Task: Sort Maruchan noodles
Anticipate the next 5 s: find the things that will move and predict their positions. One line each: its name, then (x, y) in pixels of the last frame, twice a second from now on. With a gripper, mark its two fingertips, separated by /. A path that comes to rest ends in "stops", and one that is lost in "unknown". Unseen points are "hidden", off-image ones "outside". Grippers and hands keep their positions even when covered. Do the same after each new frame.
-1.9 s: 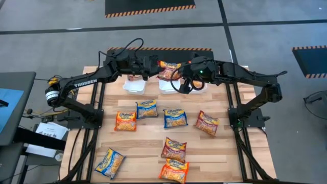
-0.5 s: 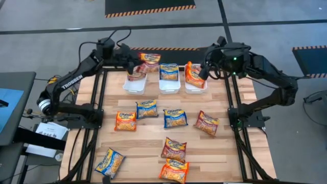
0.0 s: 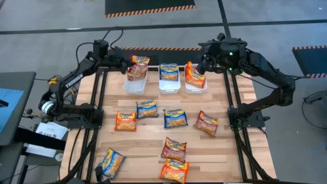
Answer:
maroon noodle packet: (138, 66) (137, 72) (137, 74) (137, 76) (137, 78) stops
robot's left gripper: (135, 64)/(135, 64) (132, 71)/(132, 71) (134, 73)/(134, 73) (134, 73)/(135, 74) (131, 70)/(135, 72) (137, 69)/(138, 69) (130, 77)/(132, 79) (125, 83)/(127, 86) (125, 89)/(128, 91) (122, 95)/(125, 99) (122, 96)/(125, 99)
robot's right gripper: (193, 52)/(198, 44) (192, 50)/(198, 42) (192, 50)/(198, 42) (192, 49)/(199, 42) (193, 49)/(199, 42) (192, 51)/(198, 43) (201, 68)/(206, 62) (195, 94)/(198, 89) (187, 101)/(191, 97) (185, 107)/(190, 103) (178, 111)/(183, 108)

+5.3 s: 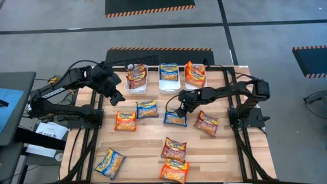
blue noodle packet: (175, 117) (175, 118) (174, 119) (171, 102) (169, 86) (167, 73) (167, 75) (168, 77) (169, 79) stops
robot's left gripper: (122, 96)/(125, 99) (122, 95)/(125, 99) (122, 95)/(125, 99) (122, 95)/(125, 99) (122, 94)/(125, 98) (124, 92)/(127, 96) (129, 84)/(132, 88) (127, 77)/(131, 81) (127, 77)/(131, 80) (128, 77)/(131, 81) (129, 80)/(131, 83)
robot's right gripper: (178, 115)/(183, 112) (178, 120)/(183, 117) (177, 118)/(177, 118) (175, 113)/(175, 113) (173, 92)/(173, 92) (173, 61)/(173, 61) (169, 63)/(169, 63) (168, 68)/(169, 67) (172, 72)/(175, 67) (170, 69)/(174, 63) (175, 55)/(179, 48)

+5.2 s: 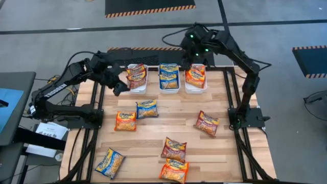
orange noodle packet: (174, 171) (174, 171) (174, 171) (174, 171) (174, 171) (174, 171) (174, 172) (175, 172) (175, 158) (177, 122) (187, 84)
robot's left gripper: (127, 86)/(130, 89) (126, 105)/(127, 109) (127, 115)/(128, 119) (130, 113)/(132, 117) (131, 112)/(134, 115) (132, 111)/(134, 115) (132, 111)/(134, 115) (132, 111)/(134, 115) (132, 111)/(134, 115) (132, 111)/(134, 115) (132, 103)/(135, 107)
robot's right gripper: (179, 63)/(183, 57) (183, 104)/(184, 97) (182, 125)/(183, 118) (192, 142)/(192, 135) (186, 161)/(186, 153) (180, 167)/(181, 160) (180, 171)/(182, 165) (181, 168)/(181, 167) (180, 157)/(180, 157) (185, 125)/(185, 125) (196, 82)/(196, 82)

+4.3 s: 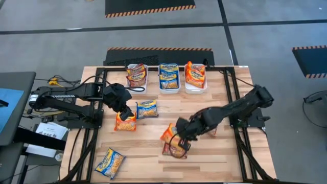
orange noodle packet: (174, 136) (184, 94) (193, 79) (197, 80) stops
robot's left gripper: (132, 111)/(134, 115) (132, 107)/(135, 111) (130, 95)/(134, 98) (129, 91)/(133, 93) (129, 90)/(133, 93) (129, 90)/(133, 93) (129, 90)/(133, 93) (129, 90)/(133, 93) (129, 92)/(133, 95) (132, 91)/(135, 94) (133, 90)/(137, 94)
robot's right gripper: (182, 138)/(182, 138) (191, 95)/(191, 95) (201, 71)/(201, 71) (203, 76)/(203, 76) (197, 75)/(197, 75) (196, 80)/(196, 80) (200, 80)/(201, 79) (201, 83)/(202, 80) (198, 78)/(201, 72) (199, 98)/(203, 93) (205, 120)/(210, 115)

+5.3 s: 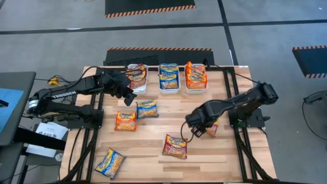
maroon noodle packet: (207, 123) (208, 123) (208, 123) (210, 123) (203, 120) (186, 108) (172, 89) (168, 71) (172, 65) (173, 68) (174, 67)
robot's left gripper: (134, 91)/(137, 95) (132, 93)/(135, 97) (133, 93)/(135, 97) (133, 93)/(135, 97) (133, 93)/(136, 97) (134, 91)/(138, 93) (142, 84)/(145, 83) (150, 72)/(152, 70) (158, 69)/(159, 67) (165, 71)/(167, 70) (164, 71)/(166, 69)
robot's right gripper: (203, 129)/(208, 124) (206, 132)/(211, 126) (206, 130)/(211, 125) (208, 127)/(209, 125) (204, 126)/(204, 126) (187, 112)/(187, 112) (178, 92)/(178, 92) (174, 73)/(174, 73) (179, 68)/(179, 68) (180, 74)/(180, 74) (184, 66)/(184, 66)

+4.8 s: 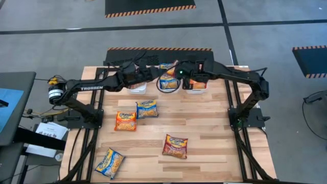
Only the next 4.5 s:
maroon noodle packet: (174, 69) (174, 64) (170, 72) (165, 72) (160, 71) (155, 71) (136, 77) (137, 80) stops
robot's left gripper: (164, 71)/(166, 69) (163, 70)/(165, 67) (163, 69)/(164, 66) (164, 71)/(166, 69) (165, 70)/(165, 70) (155, 70)/(155, 70) (132, 73)/(132, 73) (138, 76)/(138, 76) (136, 79)/(136, 79) (132, 76)/(134, 78)
robot's right gripper: (184, 70)/(184, 69) (181, 65)/(181, 65) (175, 73)/(175, 73) (173, 71)/(173, 71) (174, 74)/(174, 72) (176, 75)/(177, 71) (180, 70)/(181, 65) (182, 65)/(184, 61) stops

